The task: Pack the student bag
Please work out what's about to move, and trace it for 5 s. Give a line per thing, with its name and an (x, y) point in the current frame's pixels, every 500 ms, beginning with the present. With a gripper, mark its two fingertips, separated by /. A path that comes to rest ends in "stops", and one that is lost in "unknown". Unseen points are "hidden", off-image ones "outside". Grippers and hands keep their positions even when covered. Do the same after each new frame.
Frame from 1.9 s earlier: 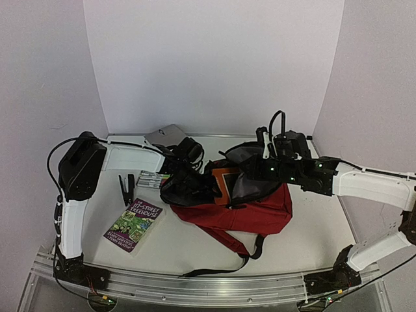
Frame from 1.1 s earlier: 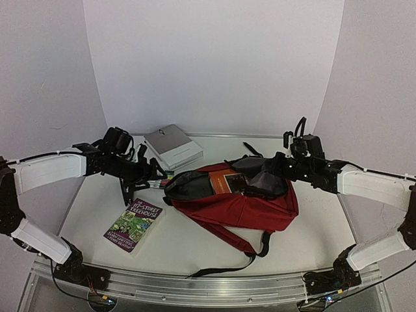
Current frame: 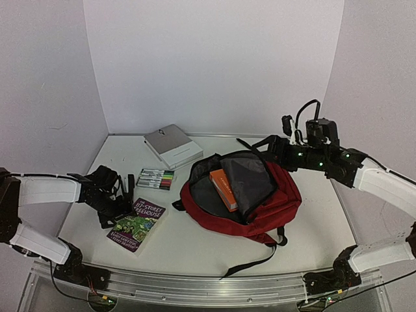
purple Treehouse paperback: (137, 226) (155, 227) (162, 228) (162, 228) (163, 227) (164, 225) (165, 224) (161, 226) (157, 203) (172, 177) (168, 189)
left gripper: (135, 212)/(116, 226) (155, 221)/(134, 232) (161, 225)/(142, 234) (158, 225)/(143, 233) (156, 225)/(143, 232) (157, 224)/(145, 231) (159, 223)/(147, 229) (158, 218)/(140, 229) (139, 172)/(121, 189) (149, 166)/(135, 180) (156, 161)/(147, 172)
right gripper: (252, 146)/(261, 157) (215, 197)/(224, 206) (190, 223)/(200, 230) (174, 233)/(183, 239) (173, 234)/(182, 240) (174, 231)/(183, 237) (174, 227)/(181, 233) (170, 229)/(177, 233) (168, 204)/(173, 208) (187, 177)/(190, 181) (188, 187)/(194, 190)

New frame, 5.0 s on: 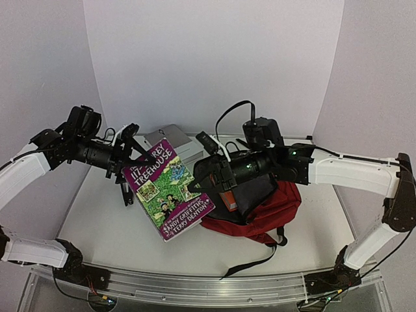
red backpack: (241, 194) (241, 194) (241, 194) (241, 194) (242, 194) (240, 194) (233, 192) stops
orange book: (235, 186) (235, 186) (235, 186) (235, 186) (235, 186) (235, 186) (231, 185) (228, 186) (224, 187) stops
purple Treehouse paperback: (168, 189) (168, 201) (166, 205) (161, 201) (156, 194) (158, 186) (182, 179) (199, 177) (220, 173) (224, 181) (225, 184)
left gripper: (156, 161)/(147, 172) (157, 172)/(152, 177) (156, 179)/(152, 183) (150, 179)/(146, 182) (144, 173)/(140, 177) (144, 168)/(140, 172) (168, 161)/(164, 166) (186, 161)/(182, 166) (209, 160)/(205, 165) (212, 163)/(200, 171) (206, 172)/(198, 176)
right gripper: (188, 187)/(194, 190) (190, 192)/(198, 195) (197, 177)/(206, 184) (209, 173)/(217, 178) (219, 180)/(226, 184) (229, 182)/(234, 185) (235, 167)/(238, 170) (237, 163)/(240, 166) stops

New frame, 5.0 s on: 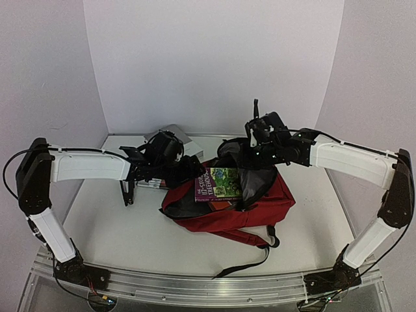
purple Treehouse paperback: (225, 184) (226, 183) (239, 181) (246, 179) (244, 180) (242, 181) hidden hidden hidden hidden hidden
grey and white book: (174, 146) (174, 146) (174, 146) (174, 146) (174, 146) (174, 146) (174, 146) (175, 146) (175, 146) (167, 135) (159, 142)
left gripper: (206, 171)/(198, 175) (207, 183)/(201, 187) (219, 188)/(215, 191) (225, 181)/(221, 185) (193, 159)/(184, 168) (163, 151)/(153, 161) (162, 152)/(157, 160) (165, 153)/(162, 158) (166, 153)/(163, 157) (158, 139)/(156, 142) (149, 144)/(147, 147)
right gripper: (239, 163)/(242, 166) (239, 163)/(242, 166) (239, 163)/(242, 166) (240, 164)/(243, 167) (243, 173)/(246, 176) (240, 175)/(247, 181) (240, 178)/(249, 186) (243, 180)/(252, 189) stops

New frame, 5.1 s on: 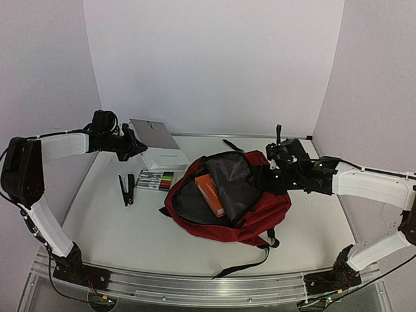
grey and white book: (158, 146) (155, 153) (182, 168) (191, 171) (196, 163) (202, 142) (207, 119) (212, 114) (211, 116) (206, 123) (168, 132)
left gripper: (148, 148)/(146, 150) (137, 156)/(135, 159) (152, 170)/(150, 174) (157, 173)/(155, 177) (157, 166)/(155, 172) (157, 152)/(154, 164) (165, 141)/(162, 153) (185, 130)/(182, 139) (190, 127)/(187, 134) (186, 129)/(184, 135) (151, 134)/(149, 139)
right gripper: (246, 179)/(254, 188) (233, 174)/(245, 185) (211, 168)/(222, 176) (205, 164)/(213, 169) (212, 155)/(217, 159) (218, 136)/(222, 141) (222, 115)/(226, 121) (226, 112)/(229, 119) (232, 115)/(235, 127) (240, 122)/(244, 142) (236, 147)/(244, 165)

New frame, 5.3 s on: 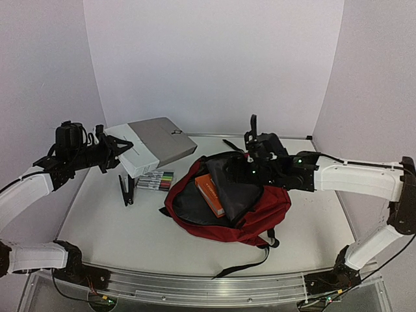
grey and white book: (150, 145) (149, 159) (151, 171) (164, 176) (181, 180) (183, 186) (192, 188) (210, 184) (228, 181) (233, 180) (234, 180)
left gripper: (133, 144)/(131, 148) (131, 157)/(129, 161) (132, 167)/(130, 171) (144, 173)/(142, 177) (162, 176)/(159, 180) (163, 183)/(160, 187) (172, 186)/(169, 189) (191, 183)/(188, 187) (209, 181)/(207, 184) (213, 180)/(209, 183) (213, 180)/(207, 183)
right gripper: (224, 167)/(233, 179) (220, 185)/(228, 191) (223, 191)/(230, 193) (231, 178)/(235, 180) (221, 178)/(225, 181) (222, 175)/(226, 177) (223, 173)/(227, 175) (224, 173)/(228, 175) (224, 173)/(228, 175) (225, 170)/(229, 175) (227, 166)/(230, 173)

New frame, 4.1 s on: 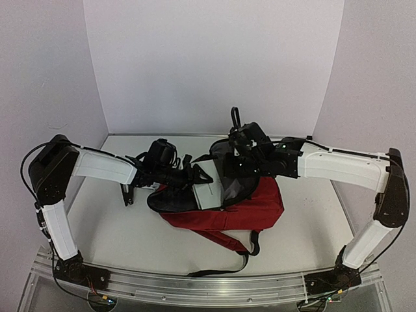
red backpack: (222, 191) (224, 191) (226, 191) (226, 192) (227, 192) (227, 192) (227, 191) (226, 192) (224, 191) (220, 188) (212, 185)
left gripper: (213, 180)/(211, 183) (213, 180)/(209, 183) (213, 180)/(207, 183) (204, 182)/(195, 186) (188, 190)/(176, 198) (172, 197)/(157, 210) (166, 198)/(158, 207) (171, 193)/(167, 197) (167, 185)/(164, 189) (159, 176)/(155, 180) (153, 158)/(145, 167)
right gripper: (224, 173)/(228, 175) (226, 169)/(229, 174) (227, 165)/(231, 173) (228, 165)/(233, 174) (237, 172)/(242, 180) (245, 180)/(251, 186) (251, 176)/(255, 181) (226, 171)/(232, 177) (182, 179)/(193, 189) (172, 185)/(186, 197) (198, 193)/(211, 203)

